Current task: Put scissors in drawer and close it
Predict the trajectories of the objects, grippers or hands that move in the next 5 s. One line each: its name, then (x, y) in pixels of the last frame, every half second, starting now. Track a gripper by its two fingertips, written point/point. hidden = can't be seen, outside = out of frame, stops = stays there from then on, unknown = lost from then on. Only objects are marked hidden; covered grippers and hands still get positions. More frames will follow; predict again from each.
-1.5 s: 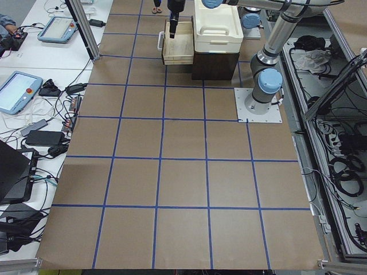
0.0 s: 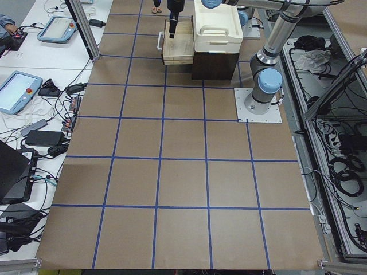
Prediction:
robot's right gripper: outside outside outside (168, 0)/outside (167, 2)/(157, 1) (164, 3)/(154, 1) (164, 5)/(154, 3) (164, 6)/(155, 5) stops

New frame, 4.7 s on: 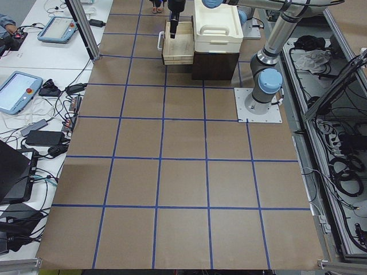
orange-handled scissors: (157, 8) (159, 8) hidden hidden hidden (167, 1) (171, 14) (173, 25) (175, 31) (176, 36) (177, 40)
robot's right gripper: (165, 7)/(156, 6) (163, 7)/(158, 7) (162, 3)/(158, 3) outside outside outside (171, 12)/(167, 11) (176, 26)/(171, 26) (177, 32)/(172, 32) (178, 35)/(174, 35) (181, 35)/(173, 35)

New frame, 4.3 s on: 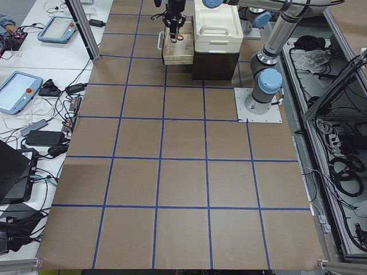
orange-handled scissors: (176, 35) (176, 38) (177, 42) stops
robot's left gripper: (172, 39)/(174, 27) (172, 39)/(174, 27) (172, 39)/(174, 27) (172, 39)/(174, 27) (172, 39)/(174, 27) (173, 39)/(175, 27) (173, 39)/(174, 27) (173, 39)/(175, 27) (173, 39)/(175, 27) (167, 40)/(169, 29) (149, 38)/(151, 27)
robot's right gripper: (178, 34)/(173, 34) (180, 35)/(174, 36) (182, 29)/(168, 28) (173, 12)/(163, 7) outside outside outside outside stops

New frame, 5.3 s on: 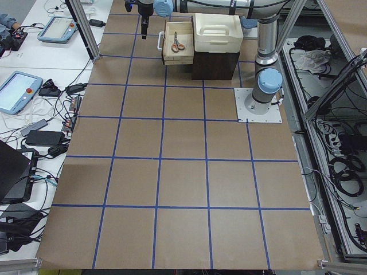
orange-handled scissors: (177, 44) (177, 44) (177, 44) (178, 44) (183, 42) (186, 42) (189, 43) hidden hidden hidden hidden
wooden drawer with white handle: (178, 42) (178, 42) (178, 42) (179, 42) (184, 41) (188, 41) (192, 42) (198, 42) (204, 42) stops
robot's left gripper: (144, 39)/(145, 28) (146, 43)/(146, 33) (149, 48)/(150, 39) (154, 50)/(155, 40) (161, 47)/(162, 37) (170, 46)/(171, 36) (174, 47)/(175, 38) (181, 45)/(182, 35) (189, 45)/(190, 35) (191, 43)/(191, 33) (178, 38)/(177, 27)

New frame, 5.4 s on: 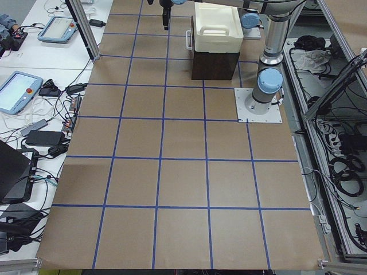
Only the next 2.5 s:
robot's left gripper: (167, 30)/(168, 19) (167, 31)/(169, 19) (175, 35)/(176, 23) (171, 37)/(173, 25) (172, 39)/(174, 27) (173, 40)/(175, 29)

